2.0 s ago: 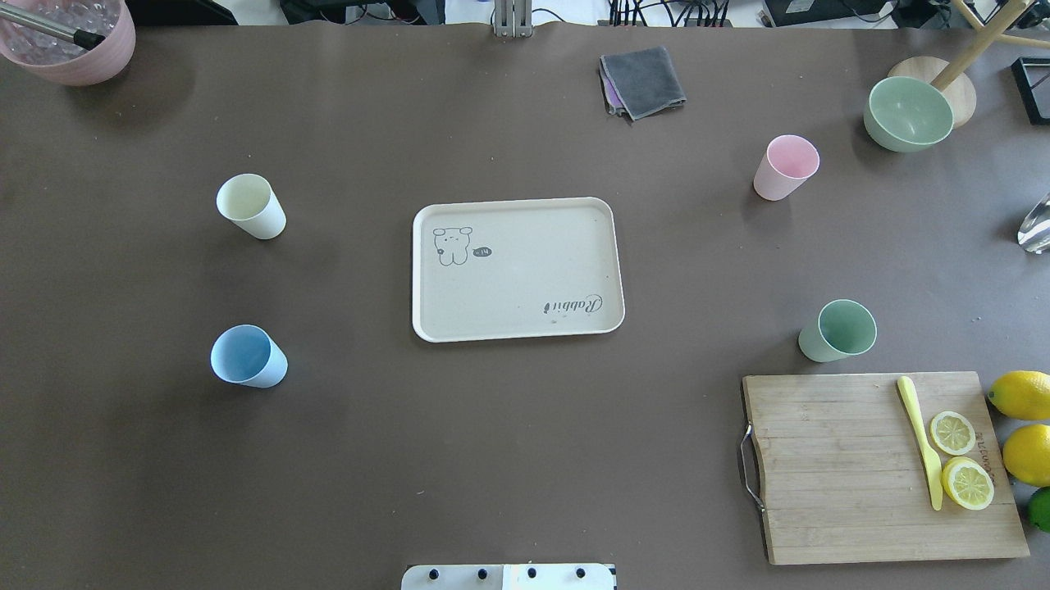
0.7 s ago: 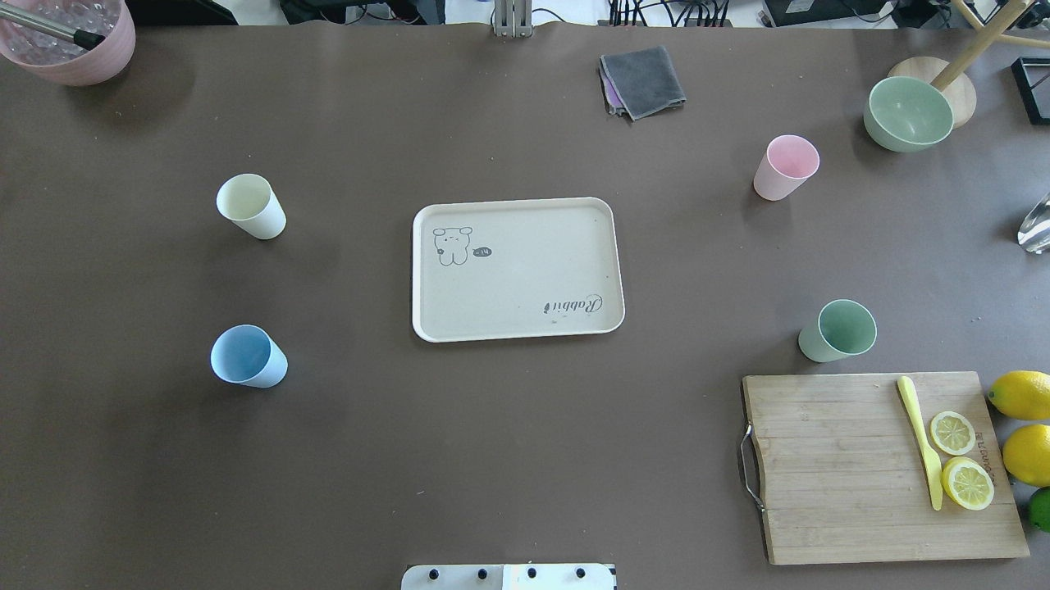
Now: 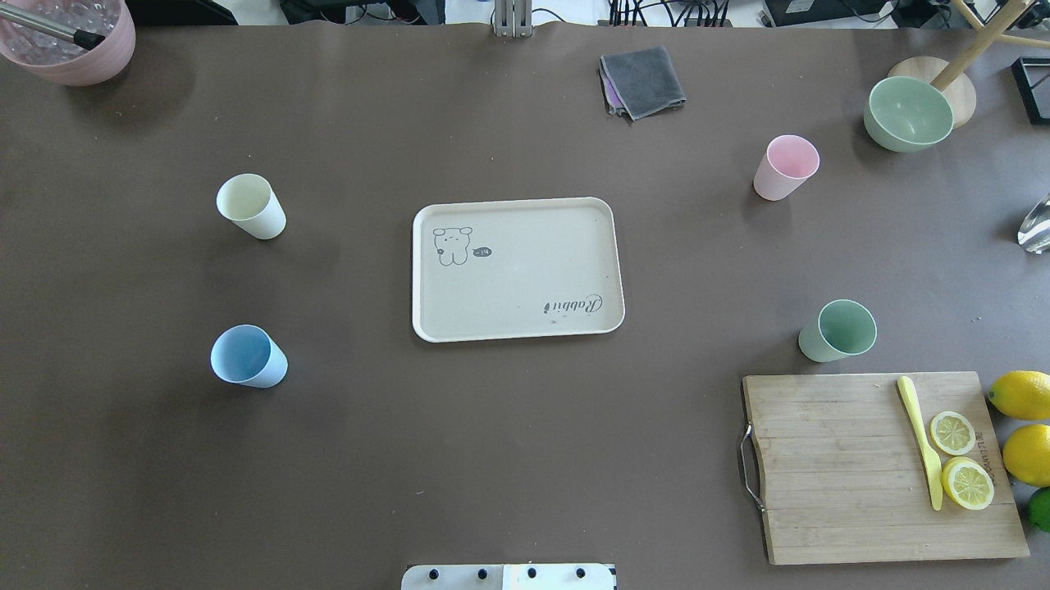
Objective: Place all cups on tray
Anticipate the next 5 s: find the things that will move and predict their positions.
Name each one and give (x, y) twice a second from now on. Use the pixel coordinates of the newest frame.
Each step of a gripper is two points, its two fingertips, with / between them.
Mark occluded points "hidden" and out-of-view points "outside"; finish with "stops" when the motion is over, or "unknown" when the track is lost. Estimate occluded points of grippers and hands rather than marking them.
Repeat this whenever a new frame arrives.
robot's right gripper: outside outside outside outside outside outside outside outside outside (955, 221)/(1010, 210) (867, 263)/(923, 258)

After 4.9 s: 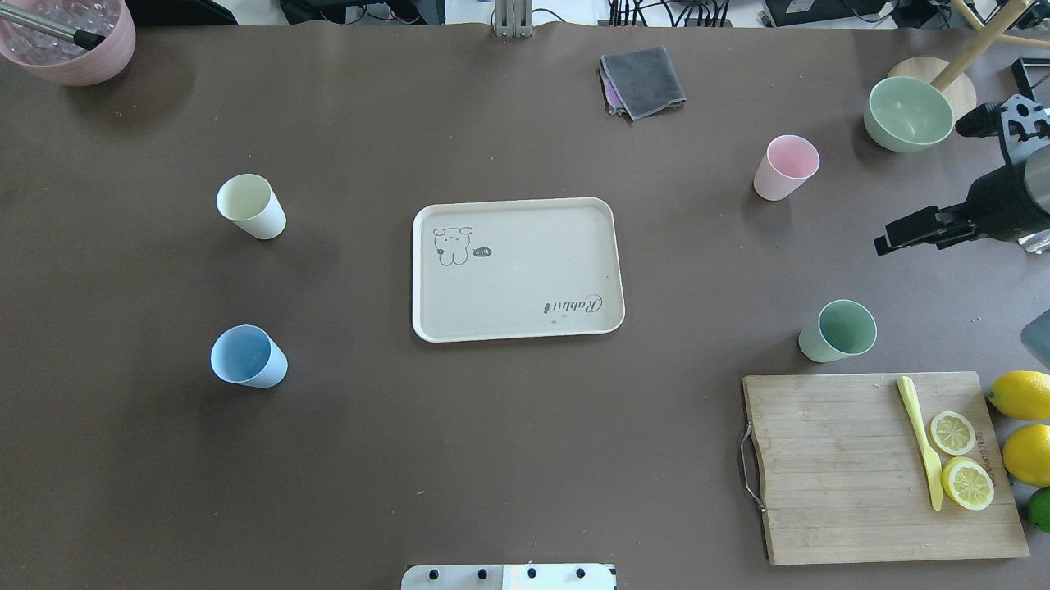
green cup: (838, 331) (838, 331) (838, 331) (838, 331) (836, 331) (826, 324) (800, 288) (773, 251) (731, 237) (687, 227) (654, 219)
robot's left gripper: outside outside outside outside/(40, 198) (32, 215)/(86, 216) (42, 215)/(96, 215) (48, 213)/(102, 213) (105, 246)/(160, 246) (168, 301)/(222, 305) (206, 329)/(256, 334) (212, 337)/(256, 342)
robot's right gripper: (880, 248)/(935, 242) (859, 297)/(917, 293) (854, 313)/(912, 310) (842, 323)/(900, 321) (825, 334)/(877, 331) (839, 328)/(845, 328) (851, 288)/(853, 289) (798, 257)/(800, 257) (732, 232)/(734, 232) (691, 232)/(693, 233) (671, 223)/(673, 223)

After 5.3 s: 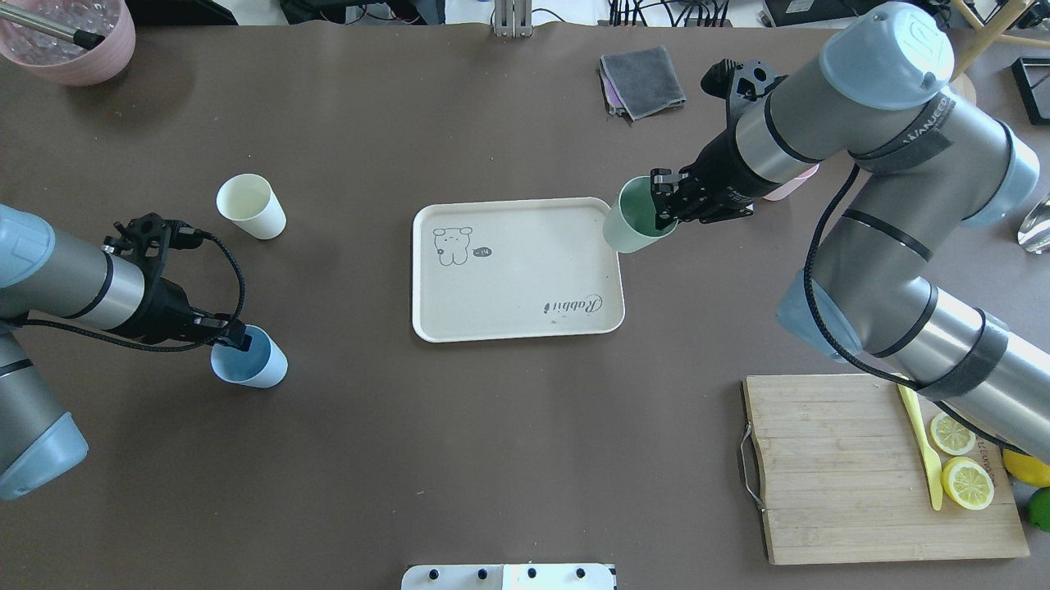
green cup: (640, 215) (630, 219) (611, 239) (586, 269) (573, 280) stops
blue cup: (248, 356) (263, 337) (303, 303) (345, 267) (383, 256) (431, 267) (457, 282) stops
robot's left gripper: (225, 340)/(248, 343) (242, 337)/(244, 337) (282, 300)/(284, 300) (322, 267)/(324, 267) (361, 250)/(363, 250) (406, 274)/(408, 274) (437, 284)/(439, 283) (431, 281)/(433, 281) (414, 282)/(454, 277) (380, 252)/(443, 247) (294, 193)/(361, 193)
robot's right gripper: (658, 223)/(660, 223) (649, 226)/(651, 226) (631, 242)/(633, 242) (600, 275)/(602, 275) (591, 279)/(601, 280) (586, 230)/(644, 240) (646, 172)/(710, 186) (760, 138)/(824, 143) (831, 117)/(895, 118) (832, 131)/(893, 130) (808, 156)/(865, 154)

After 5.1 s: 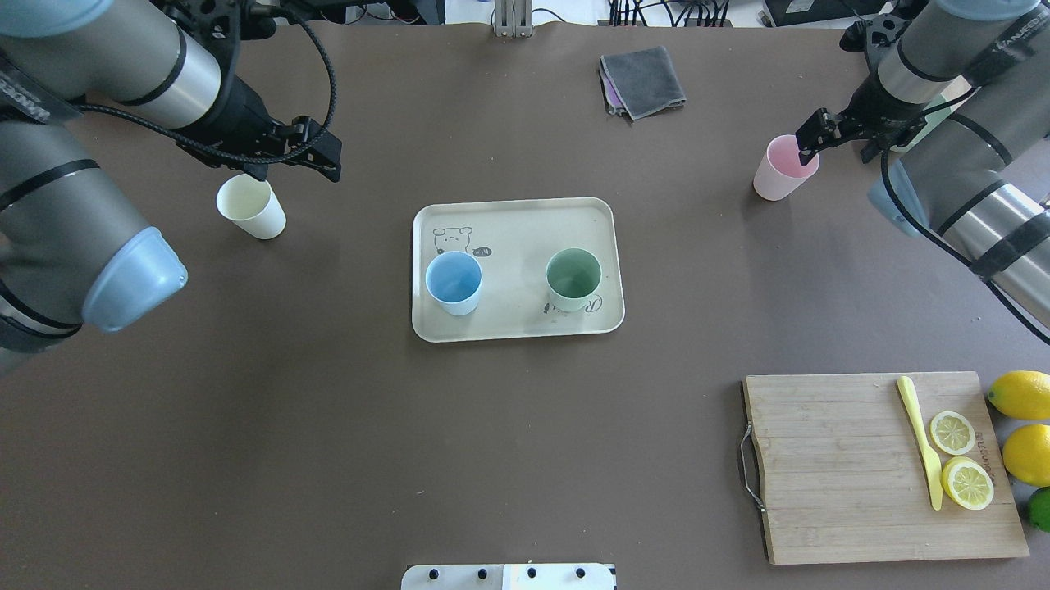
pink cup: (786, 167) (786, 169) (782, 169) (769, 161) (752, 133) (721, 108) (670, 128) (611, 181) (592, 194) (579, 202) (574, 205)
cream cup: (251, 206) (251, 206) (251, 206) (251, 206) (251, 206) (251, 206) (251, 206) (251, 206) (280, 182) (315, 160) (358, 180)
robot's left gripper: (266, 172)/(333, 174) (172, 134)/(238, 146) (93, 135)/(159, 155) (85, 140)/(148, 160) (117, 151)/(178, 166) (185, 188)/(242, 199) (201, 190)/(254, 200) (224, 197)/(244, 201) (250, 177)/(252, 177) (293, 155)/(295, 155) (341, 173)/(343, 173)
robot's right gripper: (803, 160)/(860, 158) (799, 175)/(846, 172) (797, 173)/(814, 172) (790, 161)/(792, 160) (778, 135)/(780, 135) (747, 112)/(749, 112) (699, 118)/(701, 118) (636, 183)/(638, 183) (618, 204)/(620, 204) (602, 203)/(603, 203) (589, 206)/(591, 206)

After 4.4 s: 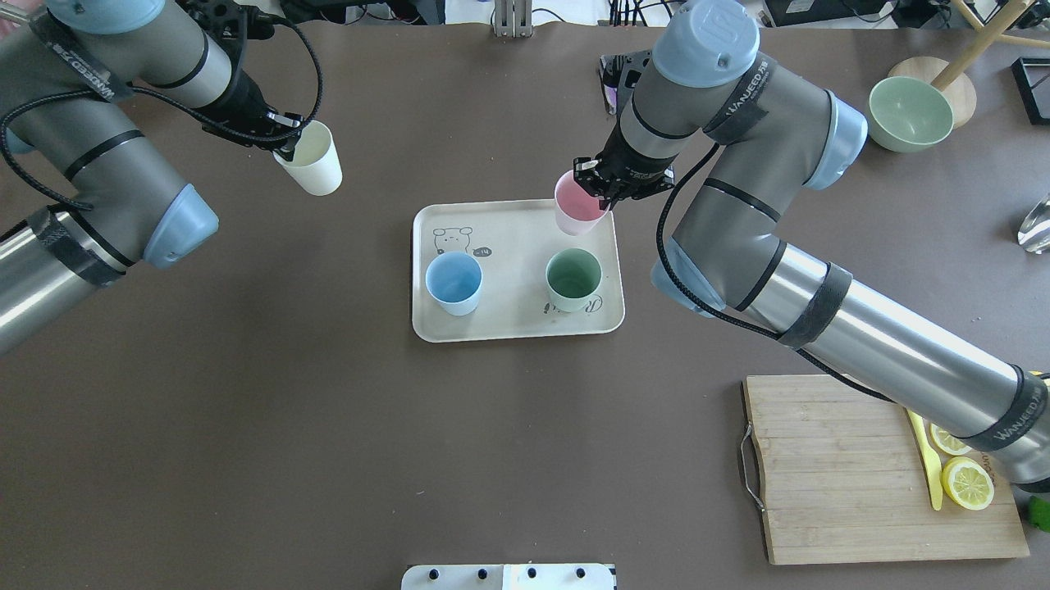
cream cup: (308, 157) (352, 177) (395, 196) (437, 215) (463, 226) stops
robot's left gripper: (286, 155)/(288, 155) (335, 170)/(337, 170) (374, 190)/(377, 190) (413, 215)/(415, 215) (442, 222)/(445, 222) (417, 204)/(460, 204) (350, 161)/(411, 169) (241, 126)/(303, 135) (92, 108)/(157, 124) outside outside
robot's right gripper: (604, 204)/(606, 204) (590, 205)/(592, 205) (572, 201)/(603, 204) (573, 151)/(633, 163) (609, 127)/(669, 136) (682, 89)/(741, 96) (753, 94)/(812, 99) (856, 98)/(918, 91) (969, 150)/(1032, 141) (1048, 215)/outside outside

